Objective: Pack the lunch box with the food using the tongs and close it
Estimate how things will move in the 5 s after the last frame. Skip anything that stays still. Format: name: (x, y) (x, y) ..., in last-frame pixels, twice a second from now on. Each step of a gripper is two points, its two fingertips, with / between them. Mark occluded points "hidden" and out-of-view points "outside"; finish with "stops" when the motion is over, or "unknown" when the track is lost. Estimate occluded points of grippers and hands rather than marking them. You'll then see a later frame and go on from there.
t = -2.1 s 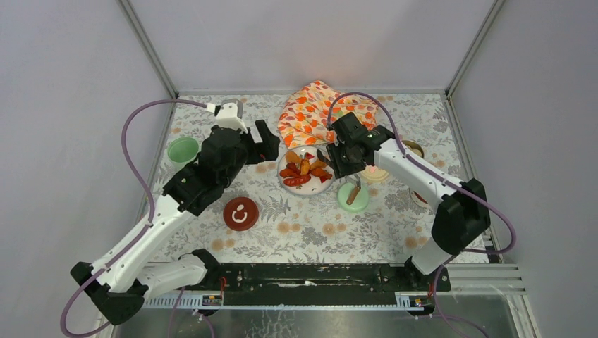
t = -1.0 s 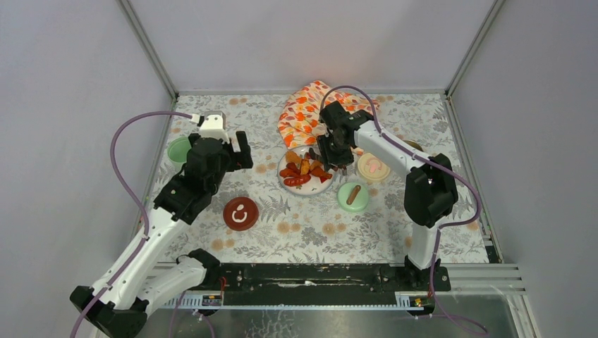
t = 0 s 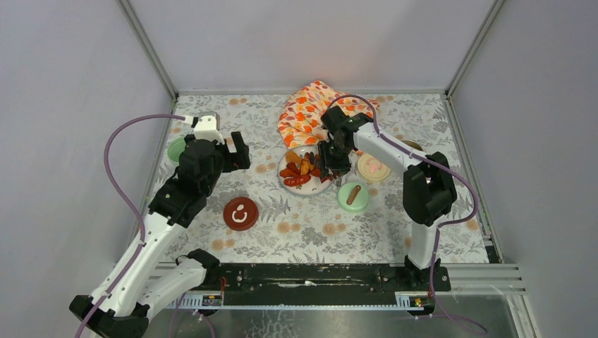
black-tipped metal tongs: (327, 168) (326, 163) (328, 163) (331, 163) (331, 163) (329, 161) (327, 160) (325, 162) (327, 159) (332, 153) (378, 162)
orange fried nugget: (315, 162) (315, 159) (316, 157) (319, 156) (316, 156) (311, 157) (312, 158) (312, 156) (312, 149) (314, 138) hidden
robot's left gripper: (217, 148)/(246, 146) (216, 148)/(245, 146) (216, 148)/(245, 146) (216, 148)/(245, 146) (216, 148)/(245, 146) (215, 148)/(244, 146) (215, 148)/(244, 145) (214, 148)/(243, 145) (214, 148)/(243, 146) (210, 150)/(239, 147) (199, 154)/(228, 150)
robot's right gripper: (322, 178)/(332, 178) (322, 172)/(330, 172) (326, 172)/(334, 172) (329, 172)/(337, 171) (329, 172)/(336, 170) (327, 172)/(335, 170) (325, 168)/(335, 164) (324, 172)/(334, 169) (326, 174)/(331, 172) (332, 163)/(335, 162) (377, 172)/(381, 172)

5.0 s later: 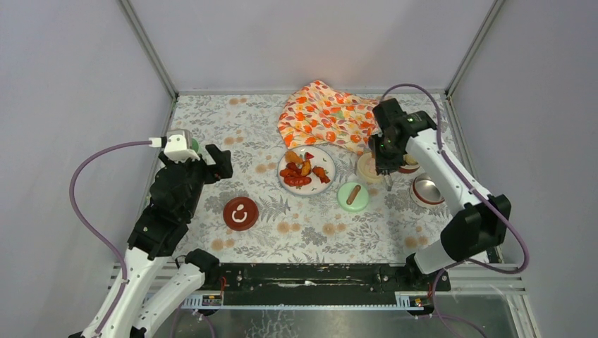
black-tipped metal tongs: (381, 162) (411, 179) (425, 189) (417, 188) (413, 187) (407, 180) (399, 169) (354, 162) (321, 161) (310, 162) (307, 165)
robot's right gripper: (379, 173)/(383, 173) (410, 189)/(414, 191) (416, 199)/(419, 202) (405, 197)/(408, 199) (396, 196)/(403, 202) (403, 190)/(413, 197) (391, 177)/(403, 181) (348, 174)/(360, 172) (320, 174)/(330, 169) (311, 172)/(320, 166) (309, 175)/(318, 168)

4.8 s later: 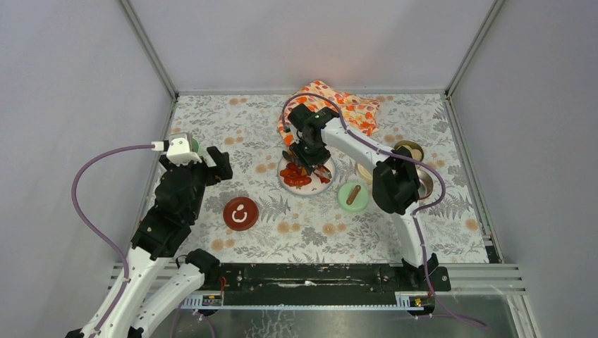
robot's left gripper: (197, 157)/(226, 152) (197, 157)/(227, 152) (197, 157)/(227, 152) (198, 157)/(227, 152) (197, 157)/(227, 152) (198, 157)/(228, 152) (225, 160)/(249, 153) (263, 160)/(281, 150) (273, 164)/(286, 151) (273, 166)/(285, 152) (239, 151)/(259, 140)
robot's right gripper: (309, 174)/(318, 167) (311, 177)/(319, 171) (309, 177)/(318, 171) (311, 180)/(318, 174) (315, 179)/(322, 174) (311, 180)/(318, 174) (309, 175)/(318, 169) (300, 182)/(308, 176) (298, 180)/(305, 173) (297, 176)/(304, 169) (304, 176)/(313, 169)

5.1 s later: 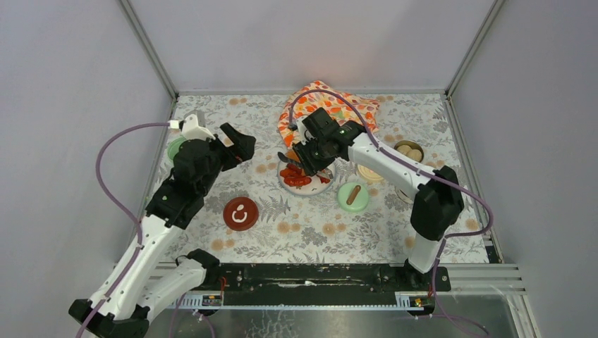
black-tipped metal tongs: (306, 165) (306, 161) (306, 160) (310, 158) (318, 155) (342, 154) (385, 167) (412, 180) (415, 191) (416, 187) (414, 173)
orange fried nugget: (292, 156) (294, 155) (294, 153) (296, 149) (302, 142) (320, 136) hidden hidden hidden hidden (421, 189)
robot's left gripper: (229, 147)/(252, 137) (207, 153)/(236, 148) (205, 154)/(234, 149) (204, 154)/(233, 149) (203, 154)/(232, 149) (203, 154)/(232, 149) (202, 154)/(231, 149) (202, 154)/(232, 150) (203, 154)/(232, 150) (205, 155)/(234, 150) (200, 153)/(229, 145)
robot's right gripper: (307, 173)/(315, 167) (309, 169)/(317, 163) (309, 171)/(316, 165) (315, 168)/(319, 165) (317, 161)/(322, 158) (341, 160)/(347, 158) (383, 175)/(390, 175) (407, 193)/(413, 196) (408, 201)/(414, 204) (409, 195)/(420, 201) (411, 173)/(421, 178)

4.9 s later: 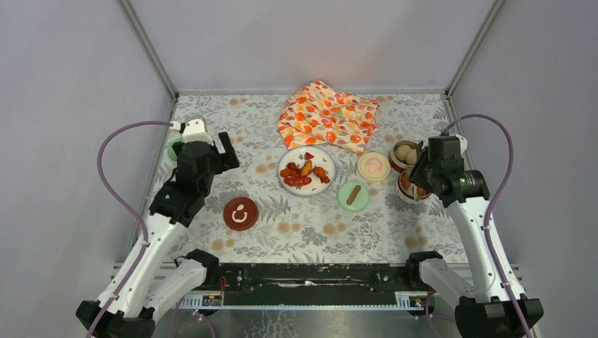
black-tipped metal tongs: (417, 175) (395, 163) (384, 167) (382, 168) (381, 169) (377, 171) (360, 173) (343, 175) (340, 180) (337, 184) (336, 185)
green cylindrical container: (188, 159) (192, 162) (192, 162) (196, 161) (214, 161) (247, 163) (263, 178) (272, 194) stops
robot's left gripper: (203, 154)/(231, 148) (177, 155)/(202, 139) (159, 171)/(176, 152) (171, 170)/(177, 164) (195, 163)/(195, 163) (229, 161)/(230, 161) (246, 173)/(247, 173) (254, 192)/(258, 192) (243, 183)/(264, 183) (221, 153)/(251, 152) (197, 154)/(227, 148)
robot's right gripper: (413, 176)/(423, 181) (385, 167)/(395, 170) (374, 172)/(384, 173) (373, 174)/(385, 174) (373, 174)/(385, 175) (368, 178)/(379, 178) (354, 180)/(365, 179) (341, 184)/(351, 181) (338, 190)/(348, 185) (335, 192)/(344, 187) (335, 196)/(343, 191)

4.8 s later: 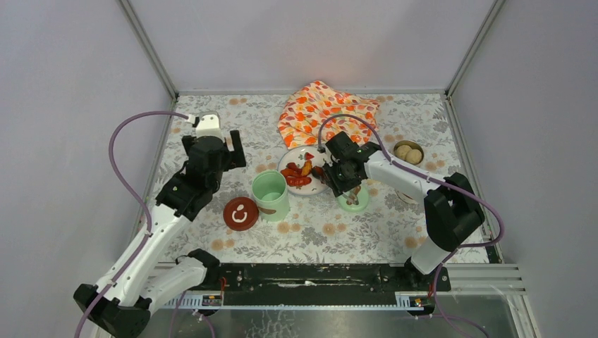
black-tipped metal tongs: (336, 185) (335, 185) (331, 173) (314, 174) (302, 187) (295, 195) (299, 197) (302, 198) (303, 198) (304, 197) (308, 184)
reddish-brown chicken wing: (320, 173) (319, 173) (310, 156) (287, 154) (273, 173) (269, 191) (271, 197) stops
robot's left gripper: (207, 150)/(237, 146) (195, 152)/(225, 146) (191, 152)/(220, 145) (190, 153)/(219, 145) (187, 153)/(217, 144) (187, 153)/(216, 144) (186, 153)/(216, 144) (191, 153)/(220, 145) (197, 153)/(226, 146) (201, 152)/(230, 147) (221, 151)/(247, 147)
robot's right gripper: (336, 195)/(344, 190) (337, 194)/(341, 193) (337, 185)/(339, 183) (318, 180)/(320, 178) (299, 205)/(302, 202) (298, 207)/(304, 198) (307, 188)/(314, 180) (316, 201)/(326, 192) (305, 203)/(314, 195) (308, 203)/(312, 200) (315, 199)/(315, 199)

